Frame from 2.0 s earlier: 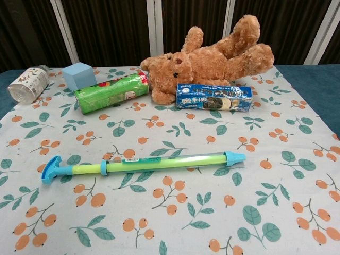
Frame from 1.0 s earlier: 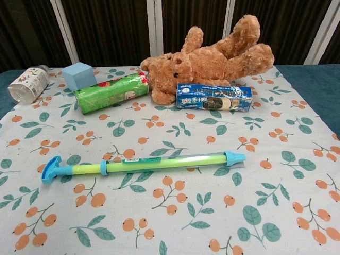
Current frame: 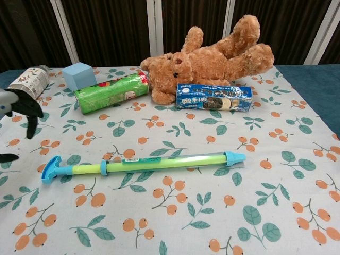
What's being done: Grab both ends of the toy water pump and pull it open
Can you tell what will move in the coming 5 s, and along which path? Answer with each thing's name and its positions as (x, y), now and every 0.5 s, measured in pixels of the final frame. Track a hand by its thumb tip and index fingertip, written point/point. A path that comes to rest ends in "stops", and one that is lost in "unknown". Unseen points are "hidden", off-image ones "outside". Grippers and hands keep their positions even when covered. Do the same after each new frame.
green and blue toy water pump: (144, 164) (144, 164) (144, 164) (145, 167) (149, 175) (151, 176) (158, 169) (171, 165) (181, 163) stops
left robot hand: (18, 157)/(30, 138) (58, 165)/(67, 152) (58, 171)/(66, 158) (62, 175)/(69, 164) (62, 176)/(68, 166) (63, 171)/(69, 162) (72, 160)/(76, 152) (85, 160)/(89, 150) (95, 160)/(98, 150) (95, 158)/(98, 149) (93, 156)/(97, 146)
right robot hand: outside outside outside outside outside outside outside (326, 177)/(304, 135) (292, 177)/(278, 139) (267, 183)/(260, 155) (259, 185)/(254, 159)

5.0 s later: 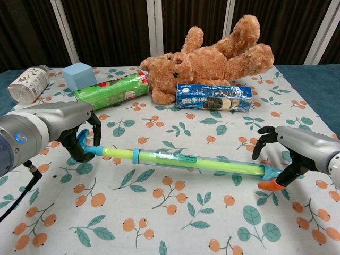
green and blue toy water pump: (180, 161) (181, 161) (180, 163) (182, 159) (186, 153) (188, 146) (188, 141) (190, 137) (192, 135) (195, 134) (198, 134)
left robot hand: (93, 156)/(97, 146) (95, 157)/(98, 147) (93, 157)/(96, 148) (94, 158)/(97, 148) (93, 157)/(94, 147) (81, 153)/(82, 143) (65, 149)/(67, 139) (55, 147)/(57, 138) (51, 146)/(53, 137) (49, 146)/(51, 136) (48, 146)/(50, 136)
right robot hand: (259, 185)/(254, 159) (256, 187)/(252, 163) (253, 184)/(253, 168) (256, 174)/(257, 160) (269, 163)/(271, 150) (288, 154)/(290, 140) (305, 146)/(306, 133) (319, 141)/(320, 127) (330, 138)/(331, 125) (333, 139)/(335, 125) outside

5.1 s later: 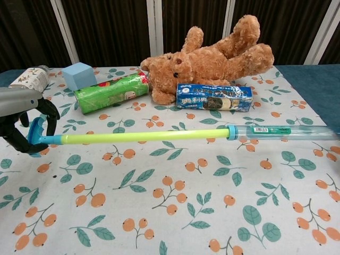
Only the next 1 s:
green and blue toy water pump: (198, 134) (211, 153) (211, 153)
left robot hand: (47, 146)/(49, 137) (37, 166)/(67, 114) (20, 143)/(50, 81)

